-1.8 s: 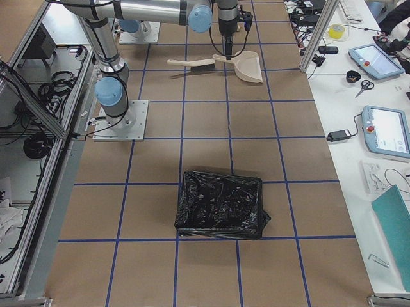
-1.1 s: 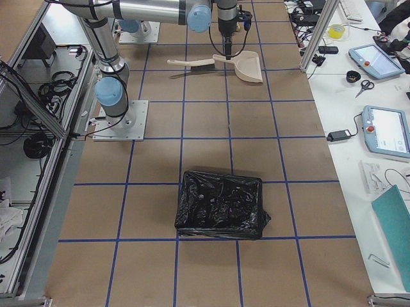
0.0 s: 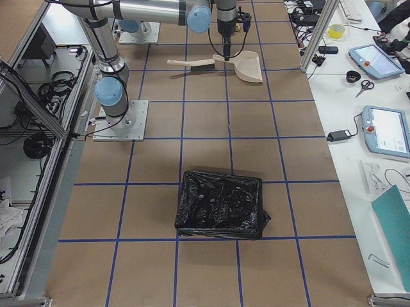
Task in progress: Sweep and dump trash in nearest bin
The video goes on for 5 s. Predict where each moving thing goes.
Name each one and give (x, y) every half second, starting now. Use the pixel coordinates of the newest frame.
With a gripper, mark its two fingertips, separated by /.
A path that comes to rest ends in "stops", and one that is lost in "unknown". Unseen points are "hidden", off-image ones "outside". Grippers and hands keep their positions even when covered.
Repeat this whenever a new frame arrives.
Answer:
beige dustpan: (245, 65) (245, 65) (245, 65) (245, 65) (245, 65) (245, 65) (245, 66) (245, 66) (245, 67) (253, 52) (261, 36)
robot's left gripper: outside/(220, 1) outside/(220, 1) outside outside/(232, 0) (241, 8)/(241, 16) (240, 32)/(240, 41) (233, 47)/(231, 56) (227, 54)/(224, 63) (224, 58)/(222, 63) (228, 55)/(227, 58) (243, 25)/(242, 29)
robot's right gripper: (227, 48)/(227, 60) (226, 49)/(226, 61) (222, 51)/(221, 64) (205, 51)/(204, 64) (194, 47)/(194, 60) (187, 51)/(187, 63) (184, 57)/(184, 67) (180, 59)/(181, 68) (177, 61)/(177, 67) stops

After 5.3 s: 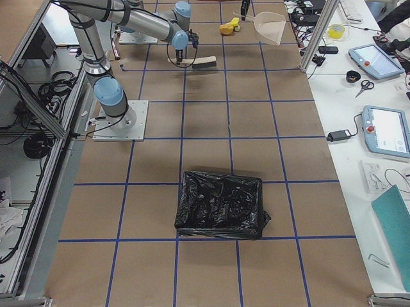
beige hand brush with black bristles: (195, 62) (199, 56) (202, 50) (210, 45) (219, 40) (222, 37) (225, 33) (226, 29) (227, 26) (226, 23) (225, 18)
beige dustpan: (266, 26) (254, 16) (242, 6) (234, 5) (230, 10) (229, 11) stops
robot's left gripper: (243, 8)/(242, 11) outside outside outside outside outside stops
robot's right gripper: (178, 61)/(179, 64) (182, 59)/(183, 62) (185, 49)/(185, 52) (192, 43)/(192, 45) (201, 36)/(201, 39) (202, 30)/(201, 33) (207, 26)/(206, 29) (210, 24)/(209, 27) (209, 21)/(208, 24) (209, 21)/(209, 23) (207, 13)/(206, 16)

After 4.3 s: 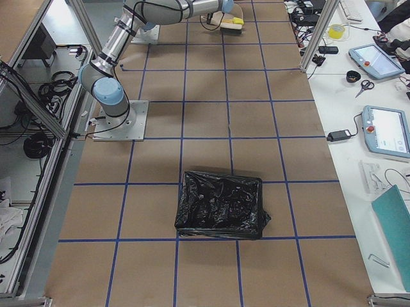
beige hand brush with black bristles: (227, 24) (225, 20) (224, 16) (221, 13) (218, 11) (215, 10) (216, 20) (211, 33) (205, 46) (202, 53) (200, 58)
orange-brown toy food lump: (227, 21) hidden hidden hidden hidden (226, 12) (226, 9) hidden hidden hidden hidden
yellow sponge piece: (238, 20) (238, 18) (239, 15) (238, 13) (237, 12) (236, 10) (237, 7) hidden hidden hidden hidden
small pale yellow scrap: (238, 23) (238, 21) (238, 18) (237, 17) (236, 17) (234, 17) (236, 14) hidden hidden hidden hidden
robot's right gripper: (209, 21)/(208, 24) (209, 16)/(208, 19) (204, 12)/(204, 15) (201, 5)/(201, 8) (199, 6)/(198, 9) (195, 7)/(195, 10) (198, 16)/(197, 19) (195, 31)/(194, 34) (187, 45)/(186, 48) (183, 52)/(183, 55) (181, 58)/(180, 61)

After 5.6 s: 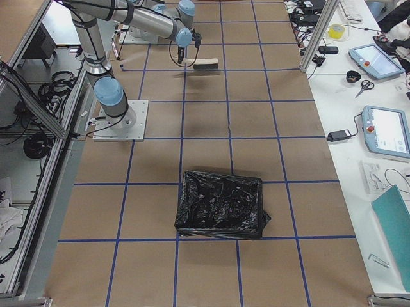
beige dustpan: hidden hidden hidden hidden hidden hidden hidden (263, 0) (261, 9) (255, 27) (249, 46)
robot's left gripper: outside outside outside outside outside outside outside outside (239, 1)/(237, 4) (231, 24)/(230, 27) (226, 42)/(225, 45)
robot's right gripper: (179, 60)/(179, 63) (180, 62)/(180, 65) (180, 60)/(180, 66) (181, 56)/(181, 66) (182, 54)/(181, 65) (185, 48)/(185, 58) (193, 36)/(193, 47) (203, 30)/(204, 41) (211, 28)/(212, 39) (220, 38)/(221, 51) (225, 44)/(226, 57)

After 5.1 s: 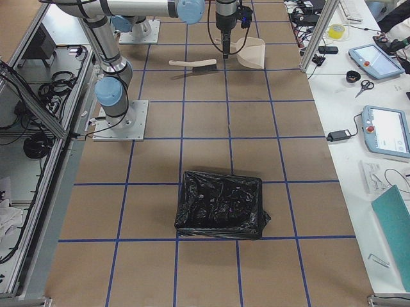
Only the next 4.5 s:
beige dustpan: (247, 51) (247, 57) (247, 62) (247, 64) stops
robot's left gripper: (225, 46)/(224, 49) (225, 55)/(225, 58) (225, 58)/(225, 61) (224, 61)/(224, 64) (224, 60)/(224, 65) (228, 46)/(229, 55) (236, 24)/(239, 30) outside/(237, 4) outside outside

